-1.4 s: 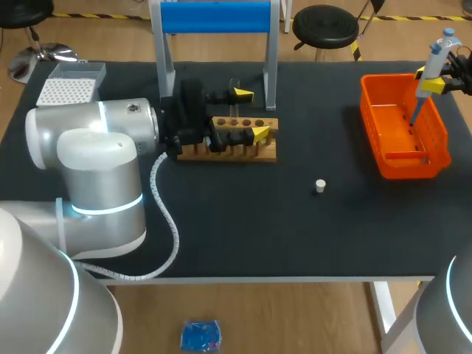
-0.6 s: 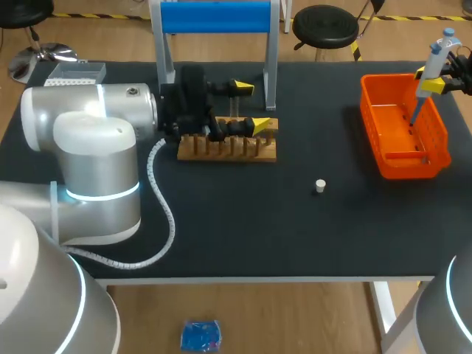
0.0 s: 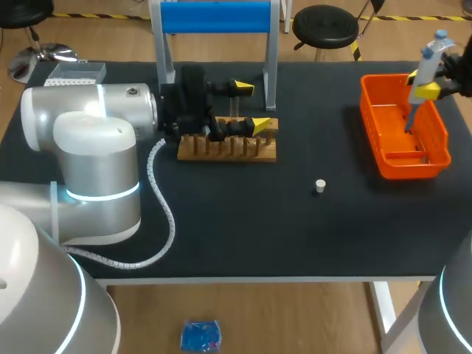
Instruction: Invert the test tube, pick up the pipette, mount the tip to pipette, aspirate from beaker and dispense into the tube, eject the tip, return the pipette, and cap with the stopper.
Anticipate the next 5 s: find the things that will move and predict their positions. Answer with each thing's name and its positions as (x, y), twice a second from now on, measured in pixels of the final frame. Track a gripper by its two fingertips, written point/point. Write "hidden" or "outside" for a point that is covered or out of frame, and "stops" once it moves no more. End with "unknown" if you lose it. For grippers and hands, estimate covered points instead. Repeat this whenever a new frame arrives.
white and blue pipette: (426, 74) (375, 87) (324, 100) (296, 110) (281, 110) (271, 108) (264, 107) stops
robot's left gripper: (254, 91)/(268, 119) (254, 91)/(268, 119) (257, 89)/(270, 118) (258, 86)/(272, 116) (259, 86)/(273, 115) (259, 86)/(274, 115) (259, 86)/(273, 116) (259, 86)/(274, 116) (262, 93)/(270, 109) (264, 96)/(268, 104) (263, 98)/(267, 106)
robot's right gripper: (412, 91)/(406, 83) (347, 105)/(343, 96) (297, 120)/(293, 110) (281, 128)/(278, 119) (265, 127)/(261, 118) (254, 123)/(250, 114) (248, 123)/(244, 114) (245, 123)/(242, 114) (246, 121)/(243, 113) (246, 123)/(243, 114) (255, 130)/(243, 100)

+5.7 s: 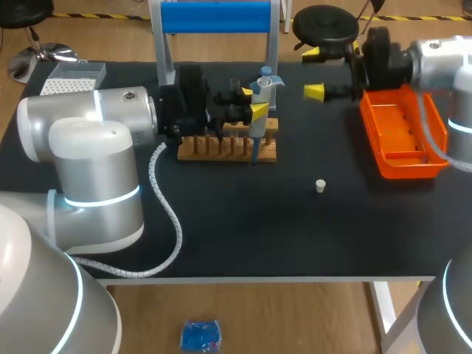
white and blue pipette: (261, 108) (258, 108) (255, 109) (253, 110) (253, 111) (244, 105) (216, 78) (199, 58) (186, 41) (182, 27) (178, 23)
robot's left gripper: (263, 97)/(267, 105) (261, 96)/(265, 104) (257, 98)/(262, 106) (255, 100)/(259, 108) (254, 100)/(259, 108) (249, 98)/(253, 105) (215, 64)/(222, 70) (191, 46)/(198, 50) (184, 30)/(192, 33) (179, 11)/(187, 13) (174, 15)/(183, 16)
robot's right gripper: (301, 88)/(299, 59) (279, 47)/(285, 23) (252, 40)/(260, 18) (247, 41)/(254, 19) stops

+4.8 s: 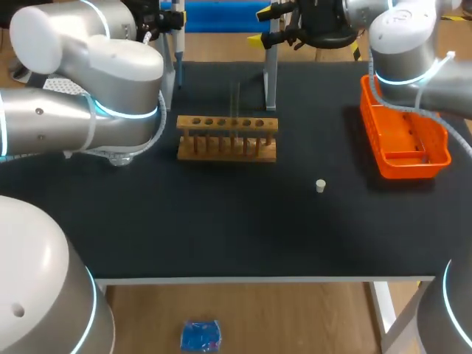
white and blue pipette: (178, 24) (178, 23) (177, 22) (177, 22) (177, 21) (177, 20) (177, 17) (177, 14) (179, 9) (181, 10) (185, 21)
robot's left gripper: (175, 13)/(183, 14) (173, 15)/(182, 16) (173, 14)/(182, 15) (171, 15)/(180, 16) (172, 17)/(181, 17) (171, 18)/(180, 18) (171, 14)/(180, 15) (170, 13)/(179, 13) (172, 14)/(181, 14) (174, 16)/(183, 17) (176, 28)/(193, 29)

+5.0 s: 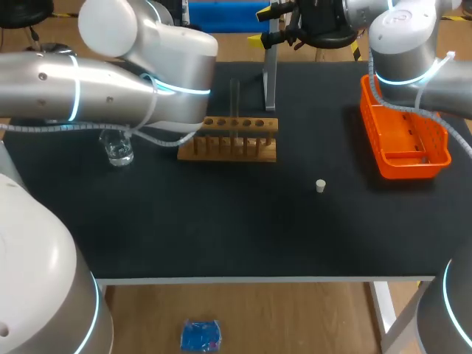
robot's left gripper: (176, 28)/(193, 29) (172, 21)/(205, 23) (186, 14)/(217, 24) (199, 20)/(224, 39) (200, 43)/(218, 67) (198, 74)/(218, 97) (204, 77)/(226, 99) stops
robot's right gripper: (247, 41)/(254, 19) (247, 41)/(254, 19) (247, 41)/(254, 19) (247, 41)/(254, 19) (247, 41)/(254, 19) (247, 41)/(254, 19) (247, 41)/(254, 19) (247, 41)/(254, 19) (247, 41)/(254, 19) (268, 62)/(275, 39) (305, 113)/(309, 86)

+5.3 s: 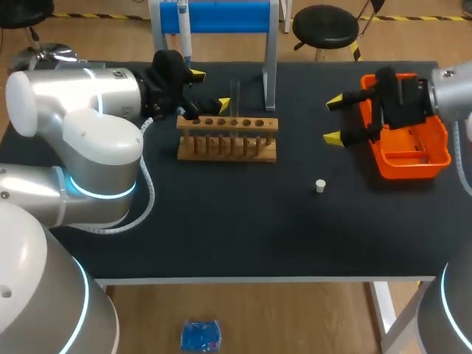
robot's right gripper: (321, 137)/(324, 109) (325, 141)/(327, 112) (324, 146)/(326, 117) (324, 169)/(325, 141) (320, 180)/(323, 153) (319, 194)/(323, 168) (317, 198)/(322, 172) (315, 197)/(319, 177) (314, 196)/(318, 178) (313, 193)/(316, 179) (313, 191)/(316, 179)

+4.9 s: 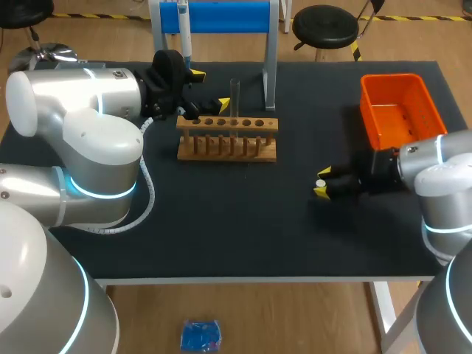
small white stopper: (320, 186) (320, 186) (320, 185) (321, 181) (317, 152) (315, 120) (315, 109) (309, 104) (281, 90) (254, 76) (237, 68)
robot's right gripper: (313, 192)/(316, 179) (312, 190)/(314, 180) (312, 188)/(314, 181) (313, 186)/(315, 180) (308, 160)/(310, 155) (305, 115)/(308, 109) (308, 114)/(310, 108) (299, 105)/(301, 99) (266, 78)/(267, 72) (237, 73)/(238, 68) (231, 72)/(231, 67)

